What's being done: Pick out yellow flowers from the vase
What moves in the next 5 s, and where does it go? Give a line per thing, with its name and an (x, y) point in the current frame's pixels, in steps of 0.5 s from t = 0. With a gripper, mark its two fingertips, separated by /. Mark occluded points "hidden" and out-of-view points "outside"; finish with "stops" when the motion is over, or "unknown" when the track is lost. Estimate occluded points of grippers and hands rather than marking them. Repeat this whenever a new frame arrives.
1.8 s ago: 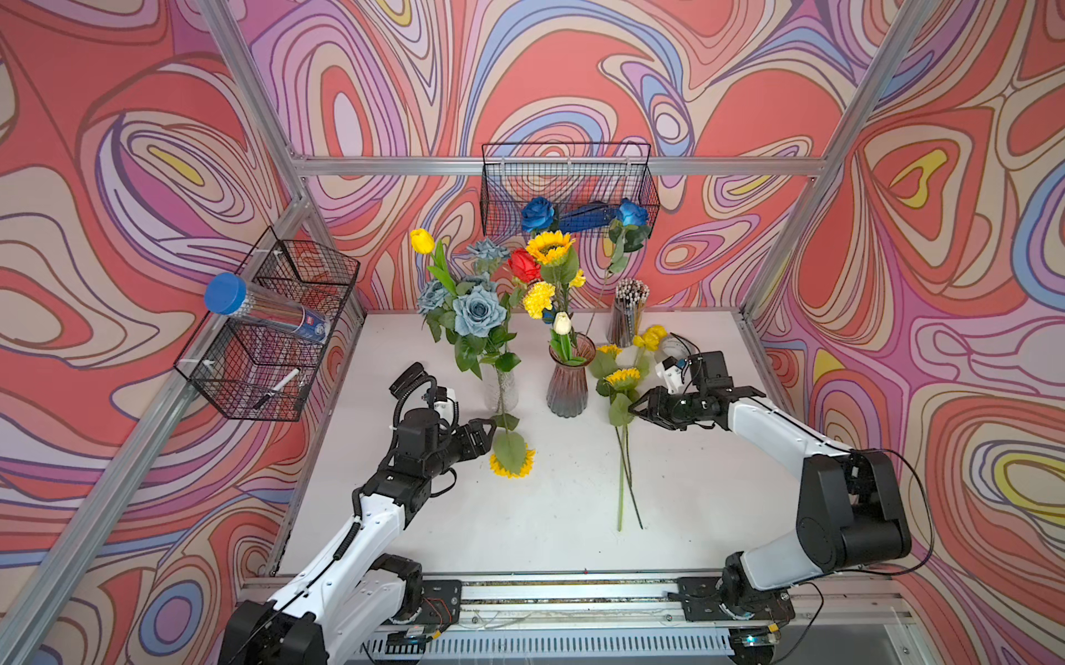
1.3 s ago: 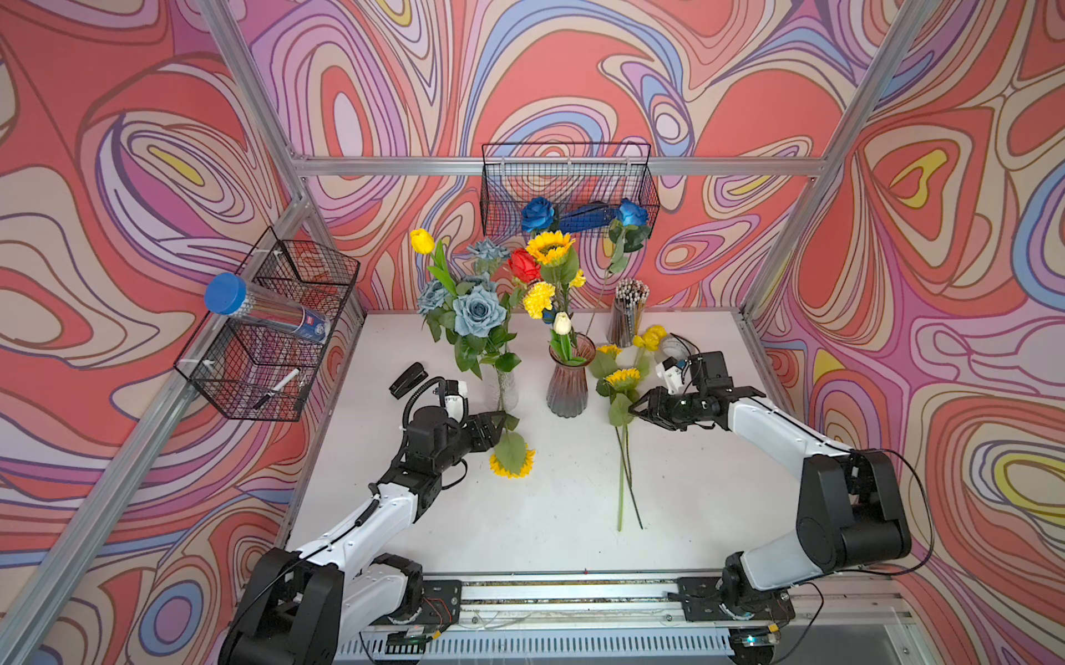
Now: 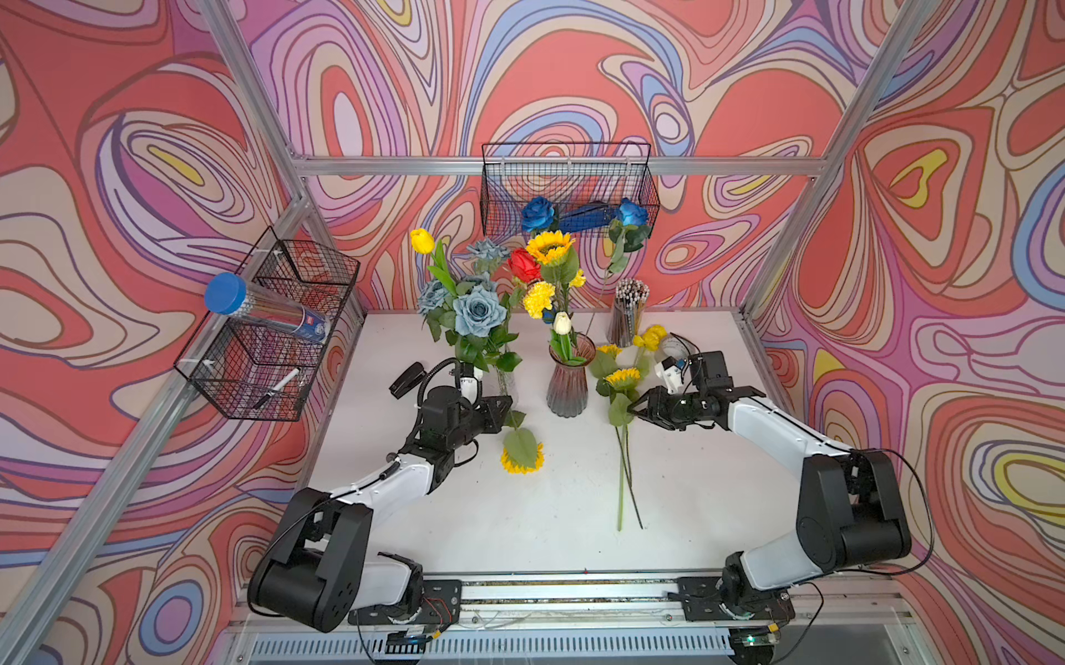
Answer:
short-stemmed sunflower: (517, 437) (519, 437) (521, 437) (522, 438) (518, 444) (509, 458) (504, 471) (498, 483) (501, 496) (507, 528) (511, 532)
robot's left gripper: (507, 399)/(513, 399) (506, 401)/(515, 400) (512, 397)/(515, 397) (509, 395)/(510, 395) (508, 395)/(510, 394) (499, 415)/(501, 414) (505, 423)/(507, 422) (500, 437)/(502, 437) (522, 442)/(524, 442) (537, 483)/(539, 484) (542, 491)/(544, 492)
robot's right gripper: (628, 410)/(638, 415) (628, 410)/(638, 415) (627, 410)/(637, 416) (626, 410)/(636, 416) (627, 409)/(637, 415) (626, 407)/(636, 413) (627, 407)/(637, 412) (627, 406)/(637, 412) (618, 399)/(630, 397) (580, 449)/(588, 425) (564, 456)/(570, 433)

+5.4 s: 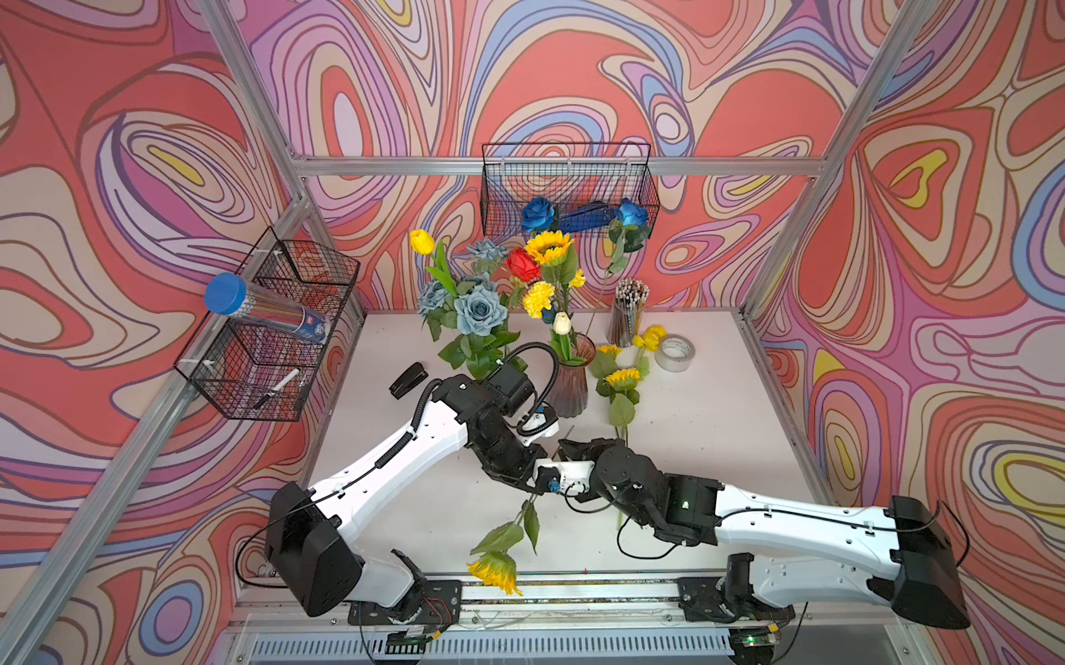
short-stemmed sunflower: (511, 532) (509, 532) (501, 518) (495, 498) (506, 500) (618, 358) (681, 339) (652, 381) (658, 392) (670, 405) (672, 404)
robot's left gripper: (542, 492)/(544, 493) (542, 492)/(545, 493) (537, 486)/(549, 490) (520, 428)/(545, 427) (451, 367)/(479, 356) (425, 369)/(454, 355) (422, 370)/(452, 357) (420, 371)/(450, 358) (419, 371)/(450, 358) (417, 345)/(450, 330) (423, 313)/(451, 299)
robot's right gripper: (561, 449)/(563, 440) (557, 453)/(558, 445) (561, 456)/(561, 454) (563, 453)/(563, 451) (565, 446)/(566, 444) (643, 378)/(645, 377) (660, 404)/(662, 405) (648, 444)/(650, 445) (653, 450)/(655, 451) (649, 433)/(665, 437) (672, 394)/(691, 395)

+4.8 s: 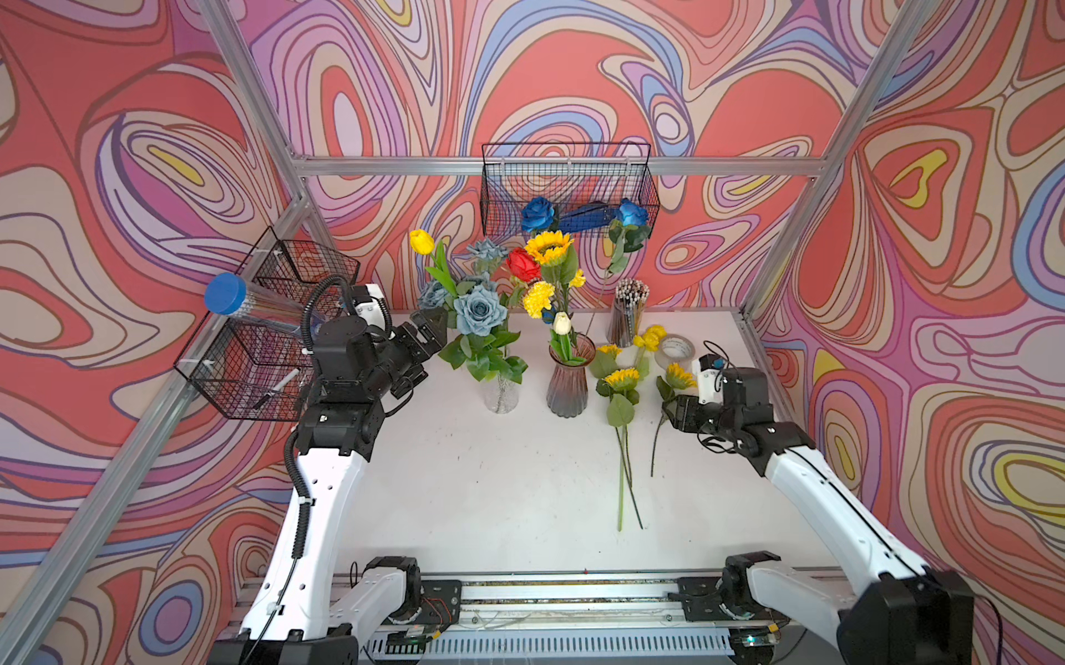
yellow tulip: (456, 298) (456, 298) (460, 298) (459, 285) (450, 264) (432, 240) (453, 273) (529, 346) (574, 379) (571, 375) (578, 366)
robot's left gripper: (416, 328)/(446, 311) (428, 288)/(455, 275) (443, 269)/(453, 265) (443, 255)/(445, 255) (431, 235)/(432, 235) (408, 210)/(410, 210) (438, 252)/(439, 253) (522, 321)/(522, 321) (572, 354)/(573, 355) (569, 352)/(570, 353) (559, 349)/(575, 357)
robot's right gripper: (664, 405)/(683, 407) (671, 393)/(691, 394) (670, 393)/(690, 395) (670, 394)/(690, 395) (669, 394)/(690, 395) (668, 395)/(689, 396) (655, 389)/(679, 387) (624, 398)/(630, 378) (570, 432)/(570, 410) (568, 427)/(568, 425) (568, 424)/(568, 423)

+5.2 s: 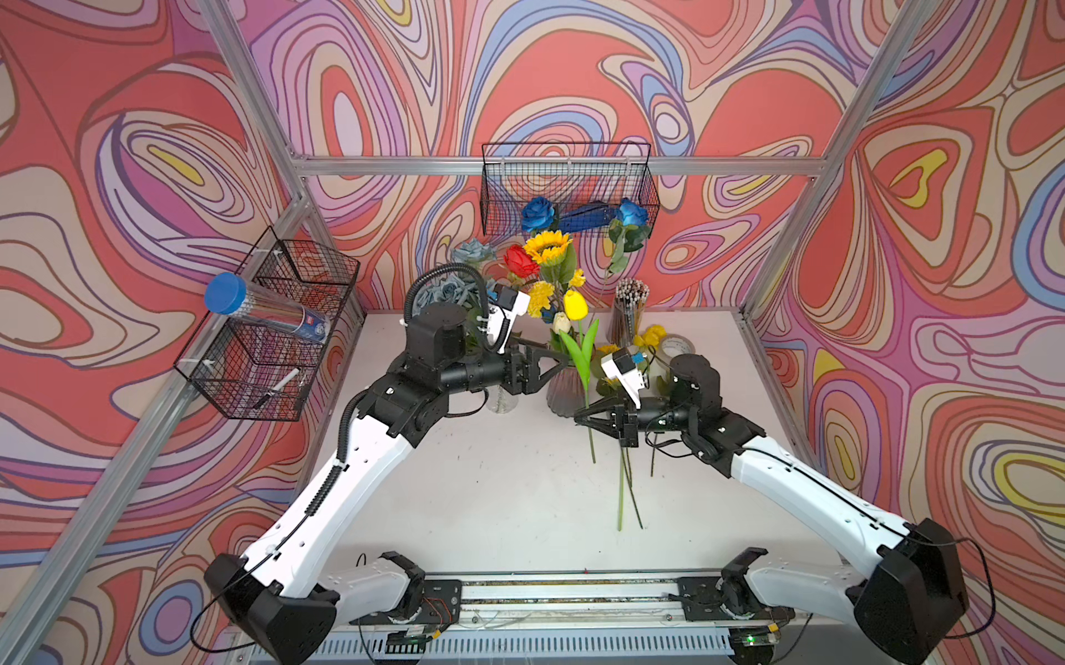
yellow tulip: (581, 362) (656, 332) (647, 387) (649, 409) stops
robot's left gripper: (548, 350)/(568, 360) (500, 363)/(527, 370) (495, 366)/(522, 371) (495, 366)/(522, 370) (498, 367)/(525, 371) (486, 362)/(515, 365) (422, 367)/(457, 360) (411, 380)/(447, 371) stops
robot's right gripper: (576, 416)/(576, 415) (635, 381)/(636, 381) (641, 429)/(642, 430) (648, 447)/(649, 447) (648, 449)/(649, 449) (638, 436)/(670, 444) (619, 378)/(651, 379) (581, 318)/(604, 311) (558, 298)/(570, 292) (544, 292)/(556, 285) (544, 289)/(549, 286)

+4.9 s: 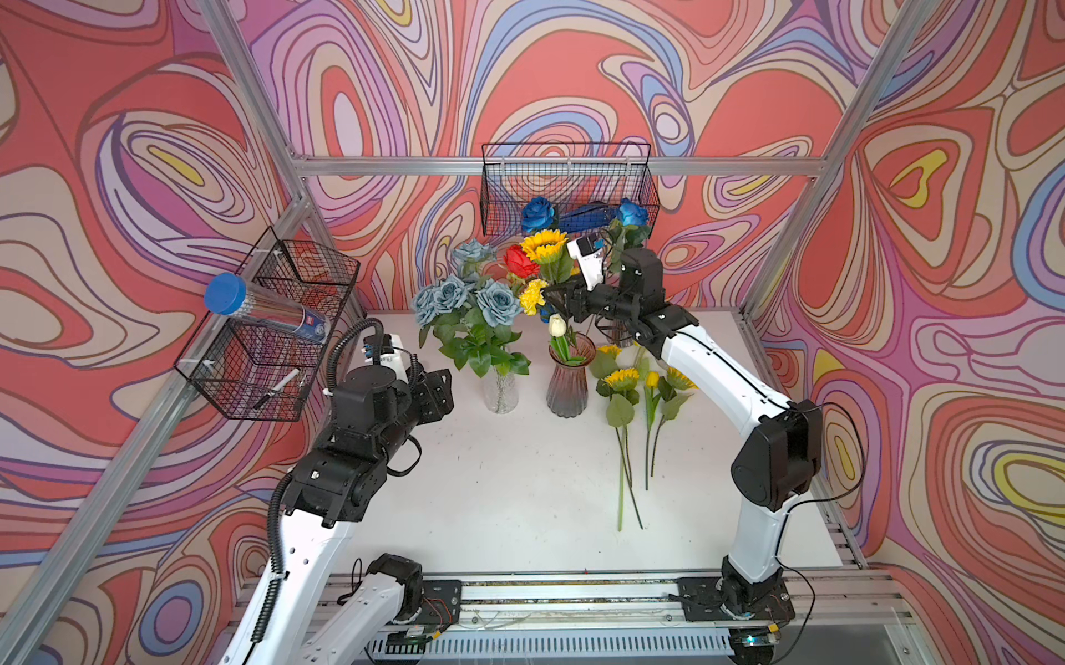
long-stemmed sunflower: (554, 294) (553, 294) (556, 282) (561, 269) (565, 267) (567, 264) (567, 263) (567, 263) (567, 265) (571, 263) (577, 257)
yellow carnation: (549, 329) (549, 328) (550, 318) (553, 307) (555, 303) (556, 301) (555, 302) (556, 300) (555, 296) stops
robot's left gripper: (413, 381)/(449, 372) (412, 381)/(448, 372) (413, 381)/(449, 372) (436, 372)/(470, 366) (522, 286)/(539, 285) (539, 290)/(555, 292) (554, 295)/(566, 297) (559, 288)/(563, 288) (558, 286)/(559, 286) (551, 281)/(552, 281) (549, 281)/(550, 281)
robot's right gripper: (542, 291)/(552, 284) (546, 287)/(547, 286) (552, 272)/(553, 271) (555, 263)/(556, 263) (559, 263)/(560, 263) (559, 260)/(560, 259) (559, 260)/(559, 259) (559, 260)/(559, 259) (558, 261)/(559, 260) (562, 260)/(563, 259) (571, 252)/(572, 251)

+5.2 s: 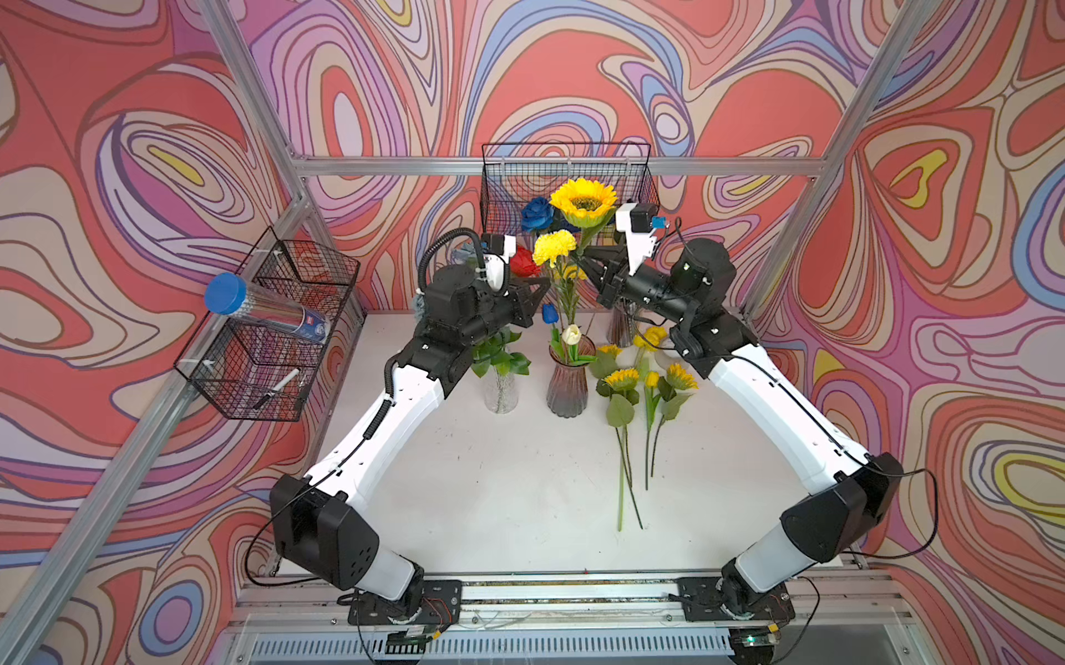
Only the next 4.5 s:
long-stemmed sunflower: (579, 254) (580, 252) (582, 249) (609, 236) (647, 243) (671, 303) (686, 366) (658, 403) (647, 405) (644, 406)
yellow carnation: (561, 289) (555, 290) (552, 291) (552, 285) (549, 268) (544, 234) (532, 216) (535, 245) (539, 276) (539, 283)
robot's left gripper: (549, 281)/(550, 281) (547, 277)/(548, 278) (545, 278)/(547, 278) (544, 267)/(545, 268) (544, 250)/(545, 250) (537, 212)/(539, 213) (527, 197)/(528, 197) (527, 234)/(528, 234) (529, 276)/(530, 276) (529, 278)/(530, 278)
robot's right gripper: (573, 251)/(574, 249) (574, 249)/(575, 247) (574, 246)/(576, 244) (588, 240)/(590, 239) (644, 226)/(646, 224) (664, 286)/(667, 286) (686, 335)/(688, 335) (651, 373)/(653, 373) (642, 376)/(643, 376) (639, 370)/(652, 375)

